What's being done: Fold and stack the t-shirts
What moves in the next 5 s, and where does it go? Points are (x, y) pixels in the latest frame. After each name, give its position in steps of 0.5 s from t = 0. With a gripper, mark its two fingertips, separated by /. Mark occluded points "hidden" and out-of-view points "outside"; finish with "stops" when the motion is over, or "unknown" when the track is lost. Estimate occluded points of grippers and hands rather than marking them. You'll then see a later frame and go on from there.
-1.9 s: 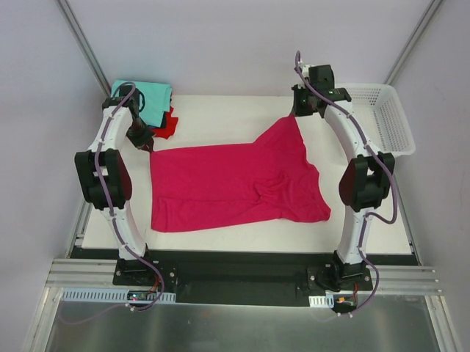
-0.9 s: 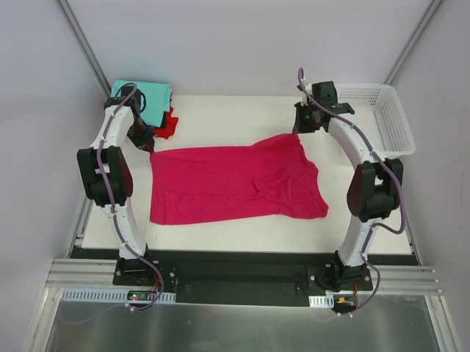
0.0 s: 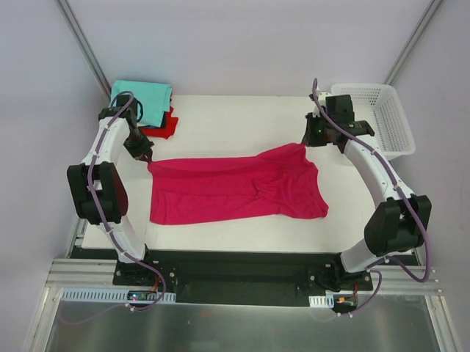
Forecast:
robot's left gripper: (149, 161)/(149, 161) (150, 167)/(150, 167) (151, 179)/(151, 179) (152, 185)/(152, 185) (151, 185)/(152, 184) (149, 184)/(150, 183) (136, 186)/(157, 172) (140, 185)/(163, 170) (171, 187)/(193, 177) (171, 190)/(194, 181) (173, 193)/(196, 185)
robot's right gripper: (304, 141)/(304, 141) (306, 152)/(306, 152) (304, 169)/(304, 169) (304, 182)/(304, 182) (302, 189)/(308, 188) (304, 184)/(311, 183) (301, 177)/(308, 176) (299, 177)/(304, 176) (277, 179)/(282, 179) stops

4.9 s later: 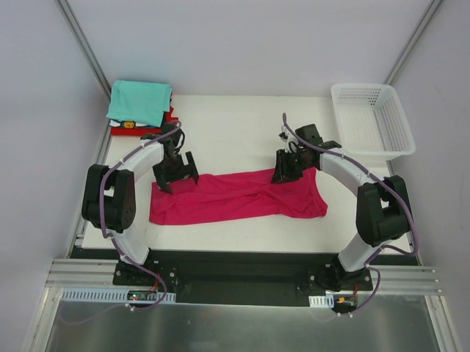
robot's right gripper: (272, 182)/(276, 182) (288, 184)/(292, 185) (287, 192)/(291, 193) (289, 193)/(290, 194) (278, 205)/(279, 205) (273, 229)/(276, 229) (269, 205)/(273, 205) (287, 192)/(290, 192) (295, 190)/(300, 191) (295, 192)/(299, 194) (294, 195)/(297, 196)

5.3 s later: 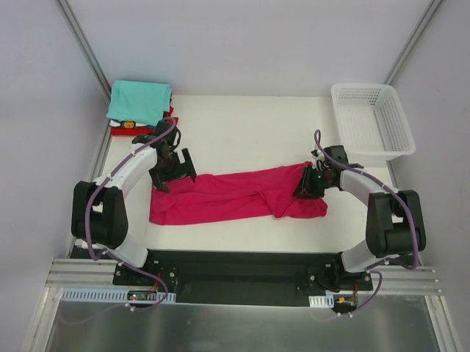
robot's right gripper: (293, 195)/(297, 196) (292, 197)/(296, 198) (293, 201)/(298, 203) (297, 198)/(301, 200) (290, 196)/(300, 201) (284, 193)/(294, 198) (269, 210)/(278, 212) (278, 210)/(287, 211) (284, 190)/(292, 191) (282, 188)/(289, 189) (280, 195)/(287, 197)

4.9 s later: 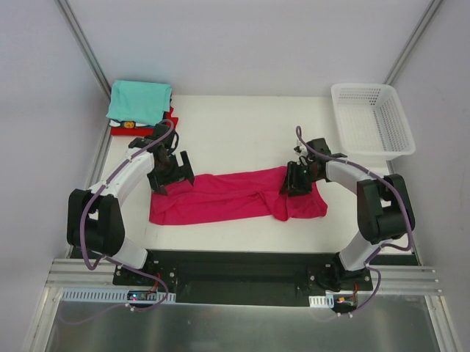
robot's right gripper: (280, 193)/(288, 195) (278, 198)/(285, 200) (272, 195)/(279, 196) (274, 210)/(281, 211) (272, 214)/(280, 214) (253, 201)/(260, 201) (261, 210)/(270, 210) (251, 207)/(261, 209) (250, 204)/(260, 206) (258, 210)/(268, 212) (261, 212)/(271, 214)

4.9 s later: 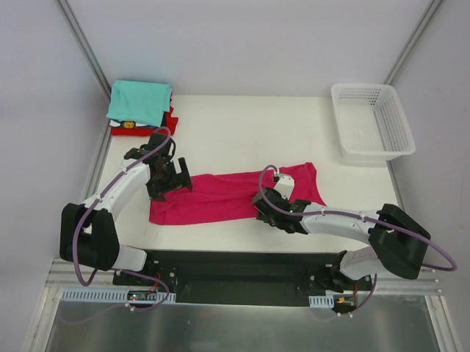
robot's left gripper: (166, 199)/(191, 191) (166, 200)/(190, 191) (166, 200)/(190, 191) (166, 200)/(190, 192) (185, 196)/(209, 192) (229, 205)/(251, 211) (244, 186)/(264, 192) (256, 190)/(270, 195) (255, 195)/(264, 198) (253, 196)/(263, 198) (261, 197)/(271, 200)
robot's right gripper: (260, 211)/(270, 213) (257, 210)/(267, 212) (253, 204)/(263, 205) (256, 202)/(264, 203) (276, 198)/(285, 200) (313, 212)/(321, 214) (322, 215)/(331, 217) (328, 217)/(337, 219) stops

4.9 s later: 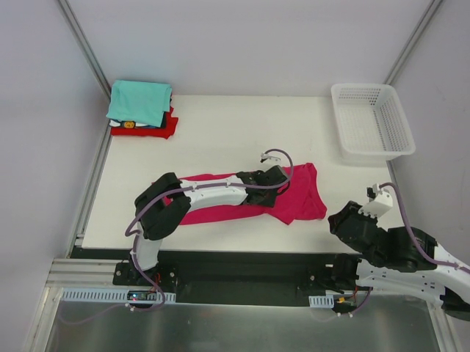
robot's left gripper: (259, 197)/(269, 200) (266, 196)/(276, 198) (268, 201)/(277, 204) (263, 197)/(273, 200) (258, 200)/(267, 204) (258, 203)/(267, 206) (263, 201)/(273, 205) (266, 202)/(272, 204) (267, 202)/(272, 204) (265, 204)/(267, 205) (260, 207)/(262, 208)

